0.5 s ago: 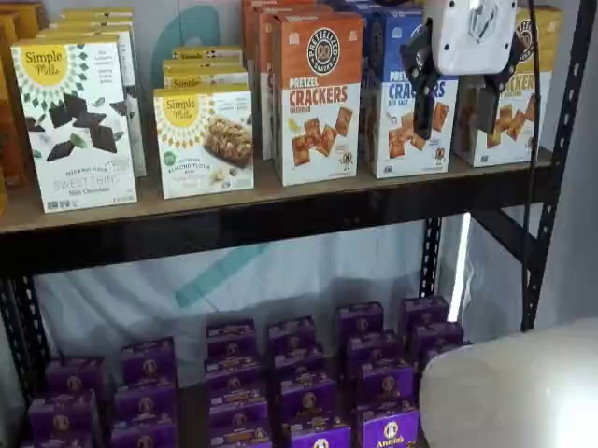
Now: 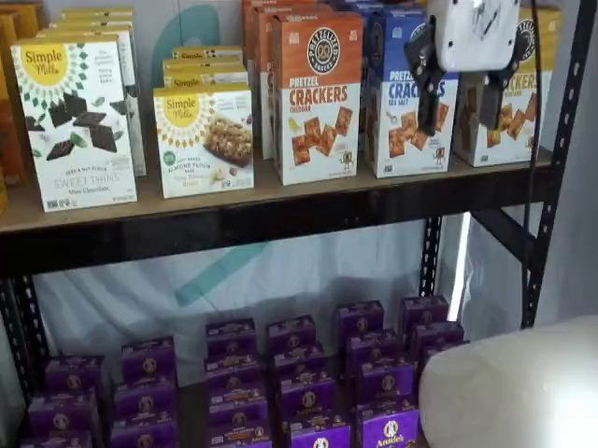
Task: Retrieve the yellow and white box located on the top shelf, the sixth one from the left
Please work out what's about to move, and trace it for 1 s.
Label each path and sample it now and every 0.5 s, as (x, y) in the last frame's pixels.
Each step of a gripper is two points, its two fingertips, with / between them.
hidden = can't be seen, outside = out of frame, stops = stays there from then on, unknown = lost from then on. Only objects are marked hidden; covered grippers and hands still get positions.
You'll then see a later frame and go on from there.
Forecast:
robot gripper: (426, 134)/(489, 129) (446, 117)/(504, 104) (466, 77)/(517, 63)

